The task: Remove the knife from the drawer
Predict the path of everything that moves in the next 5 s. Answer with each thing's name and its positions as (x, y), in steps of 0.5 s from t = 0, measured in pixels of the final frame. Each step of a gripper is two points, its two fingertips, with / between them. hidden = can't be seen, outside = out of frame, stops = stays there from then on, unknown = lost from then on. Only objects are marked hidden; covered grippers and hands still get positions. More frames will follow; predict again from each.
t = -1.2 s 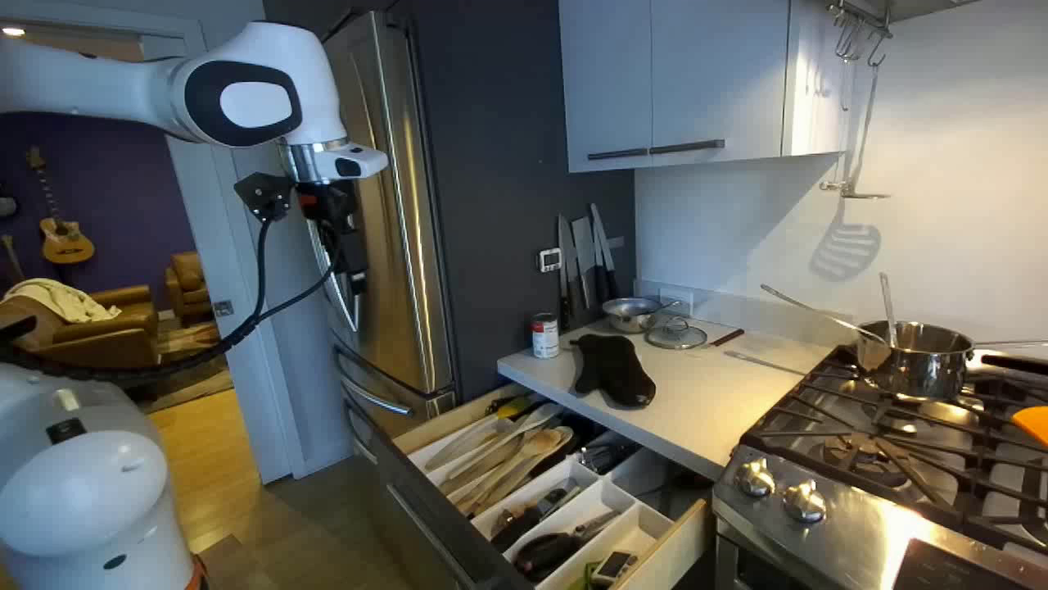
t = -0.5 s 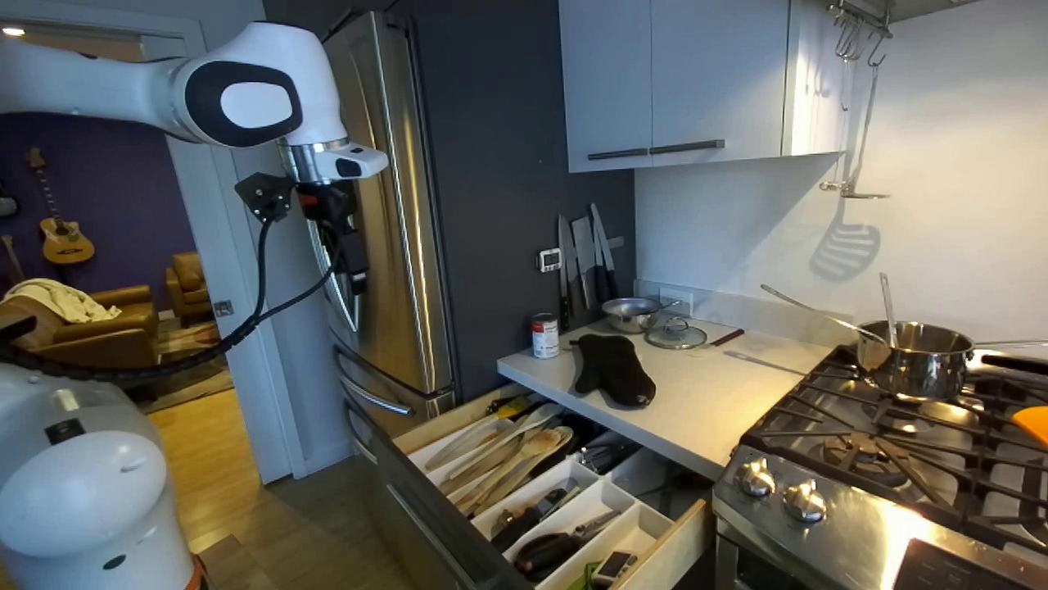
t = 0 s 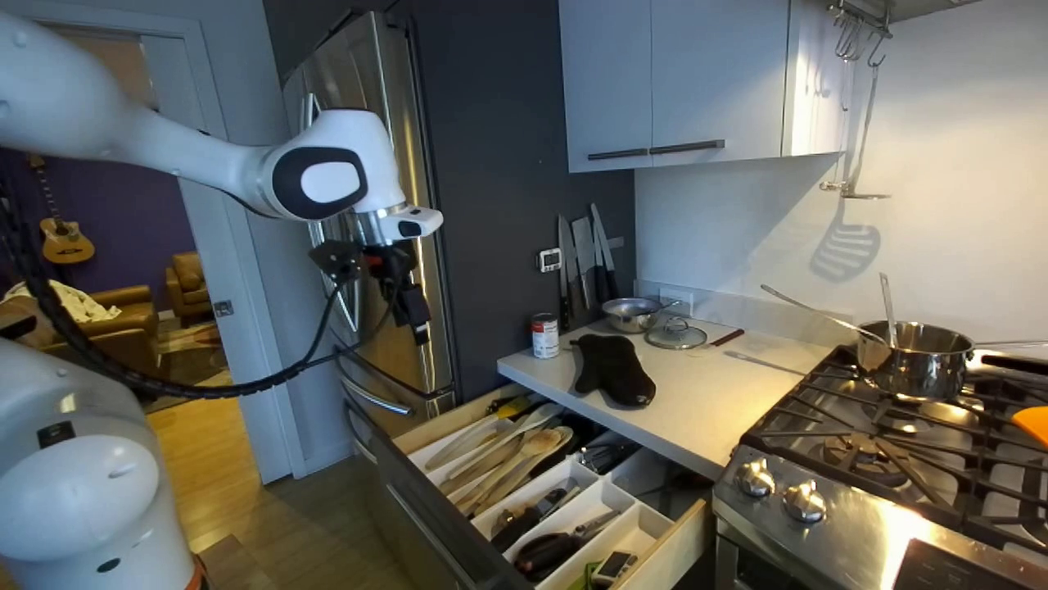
black-handled knife: (530, 516) (530, 516) (530, 516) (530, 516) (530, 516) (530, 516) (530, 516) (530, 516) (530, 515) (527, 494) (527, 448)
gripper: (425, 343)/(405, 327) (476, 411)/(449, 397) (506, 452)/(477, 436) (508, 450)/(479, 434) (517, 479)/(484, 462) (528, 513)/(491, 496) (536, 530)/(499, 510) (539, 528)/(519, 517) (536, 526)/(524, 520) (524, 506)/(513, 500) (523, 460)/(512, 455)

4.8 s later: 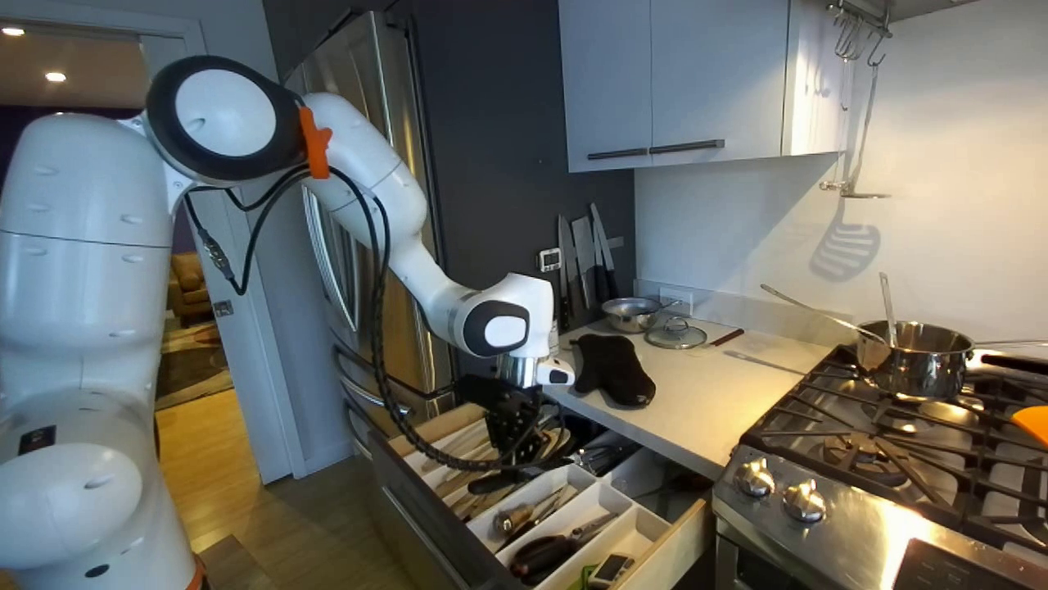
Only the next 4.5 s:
black-handled knife: (522, 470) (533, 413) (575, 375) (632, 374) (676, 385) (706, 404) (723, 417) (731, 422) stops
gripper: (520, 483)/(508, 476) (533, 422)/(522, 416) (577, 379)/(566, 374) (633, 380)/(622, 376) (680, 394)/(668, 391) (713, 412)/(701, 409) (732, 423)/(719, 420) (737, 429)/(724, 426) (749, 418)/(715, 413) (724, 390)/(682, 381)

